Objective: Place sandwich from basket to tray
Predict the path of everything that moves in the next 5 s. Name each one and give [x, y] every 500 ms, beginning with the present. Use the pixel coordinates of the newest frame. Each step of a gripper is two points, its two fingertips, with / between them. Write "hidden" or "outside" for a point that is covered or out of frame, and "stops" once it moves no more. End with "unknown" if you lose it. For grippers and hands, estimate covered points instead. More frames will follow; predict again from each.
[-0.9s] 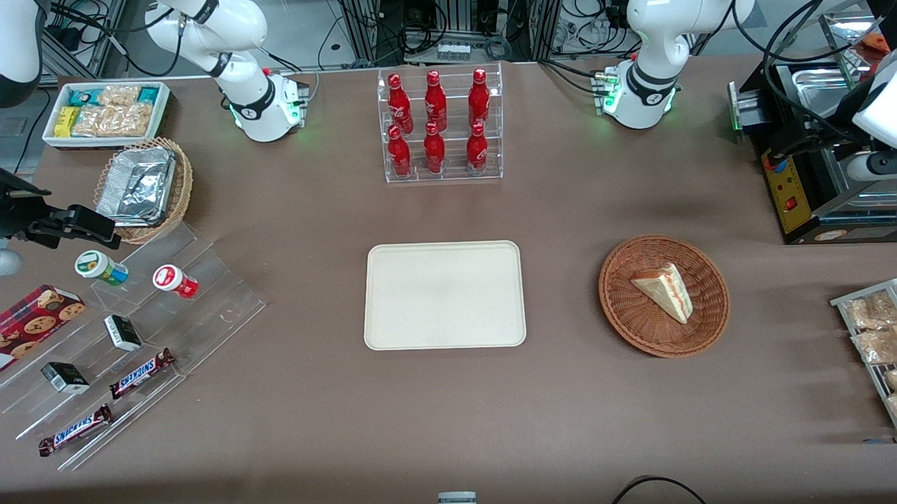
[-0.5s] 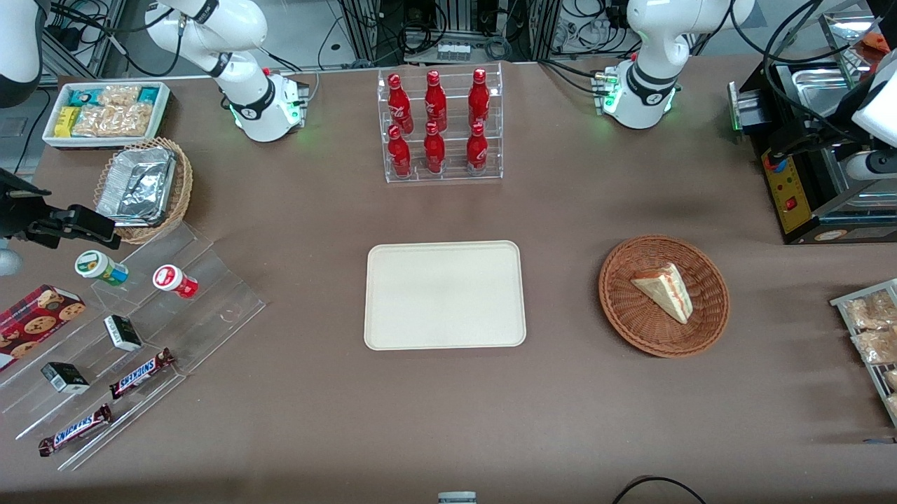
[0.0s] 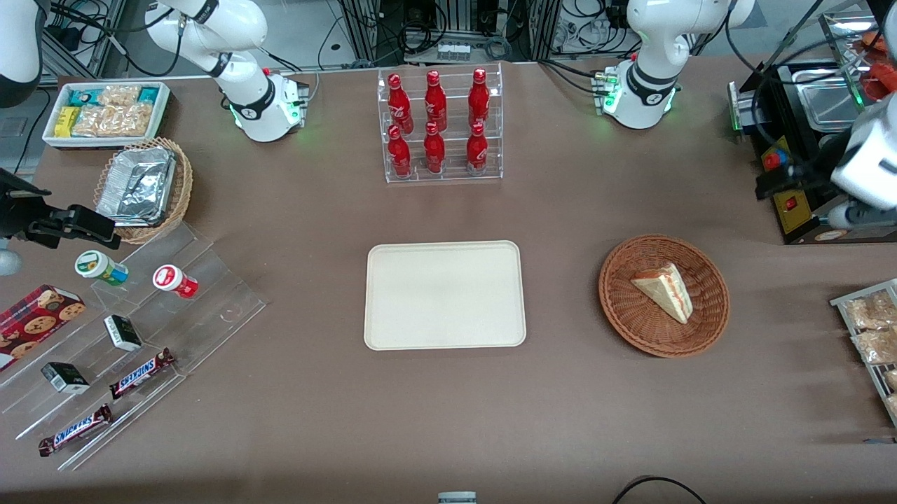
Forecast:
triangular sandwich: [666, 291] [666, 291] [666, 291] [666, 292] [666, 293] [666, 294] [639, 290] [599, 284] [559, 278] [489, 282] [464, 283]
gripper: [761, 194]/[817, 187] [724, 254]/[765, 233] [691, 278]/[719, 252] [664, 284]/[691, 259] [657, 288]/[683, 263] [657, 285]/[675, 268] [667, 283]/[674, 277] [649, 259]/[654, 256] [559, 248]/[566, 246] [482, 258]/[488, 257] [442, 264]/[448, 264]

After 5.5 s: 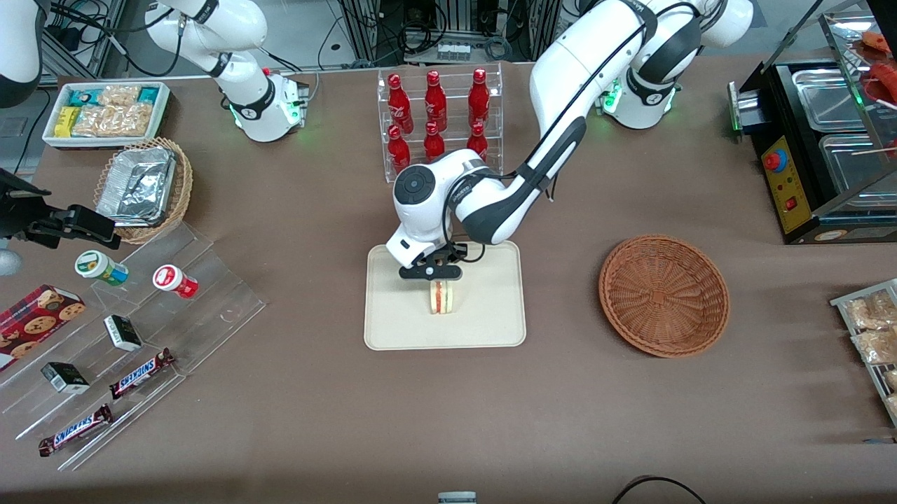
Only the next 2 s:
gripper: [438, 266]/[445, 266] [426, 274]/[460, 271] [490, 273]/[534, 256] [588, 237]/[638, 218] [698, 192]/[754, 179]

